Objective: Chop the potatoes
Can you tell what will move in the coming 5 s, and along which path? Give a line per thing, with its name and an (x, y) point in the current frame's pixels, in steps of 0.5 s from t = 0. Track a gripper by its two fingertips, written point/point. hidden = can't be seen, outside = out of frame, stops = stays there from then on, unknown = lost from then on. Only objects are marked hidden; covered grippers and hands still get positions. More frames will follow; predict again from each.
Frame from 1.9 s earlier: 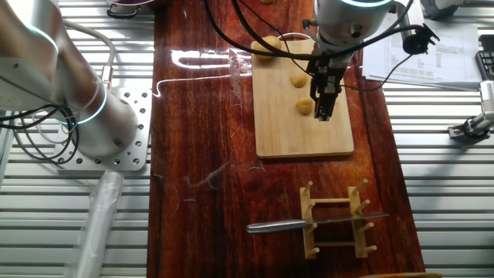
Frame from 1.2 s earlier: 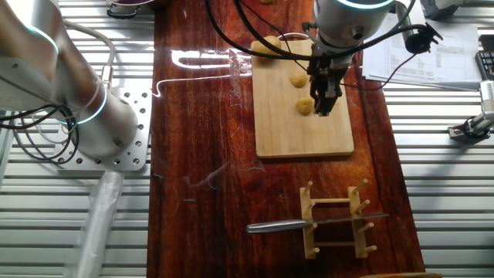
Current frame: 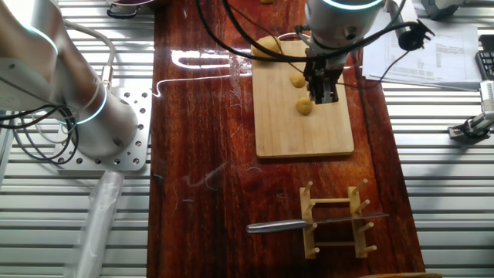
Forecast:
gripper: (314, 98)/(314, 98) (313, 99)/(313, 99) (314, 99)/(314, 99) (312, 125)/(312, 125) (312, 125)/(312, 125) (311, 154)/(311, 154) (316, 169)/(316, 169) (317, 187)/(317, 187) (319, 203)/(319, 203) (327, 215)/(330, 227) (325, 209)/(331, 234)

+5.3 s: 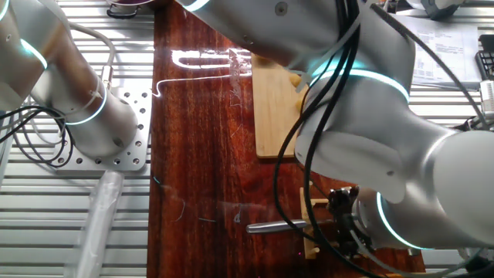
steel kitchen knife: (313, 223) (313, 223) (313, 223) (313, 223) (313, 223) (313, 222) (313, 218) (313, 215) (313, 215) stops
gripper: (330, 211)/(337, 240) (331, 212)/(337, 241) (330, 211)/(336, 239) (330, 211)/(335, 231) (331, 211)/(335, 229) (331, 209)/(335, 227) (333, 204)/(337, 222) (334, 206)/(336, 216) (333, 207)/(335, 216) (332, 210)/(333, 213) (336, 208)/(336, 209)

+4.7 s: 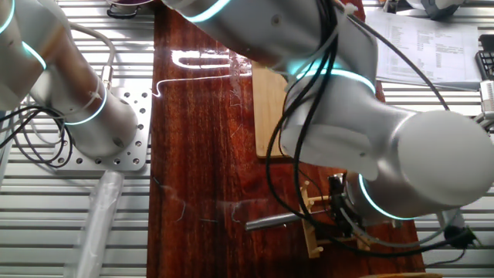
steel kitchen knife: (312, 214) (314, 206) (316, 188) (318, 180) (317, 166) (313, 146) (309, 119) (307, 99) (305, 92) (304, 93) (302, 96)
gripper: (333, 212)/(333, 212) (336, 206)/(337, 206) (338, 183)/(338, 183) (340, 181)/(340, 182) (338, 165)/(338, 165) (330, 143)/(330, 143) (327, 120)/(327, 121) (325, 104)/(325, 105) (321, 91)/(321, 91) (318, 94)/(318, 94) (317, 98)/(317, 98)

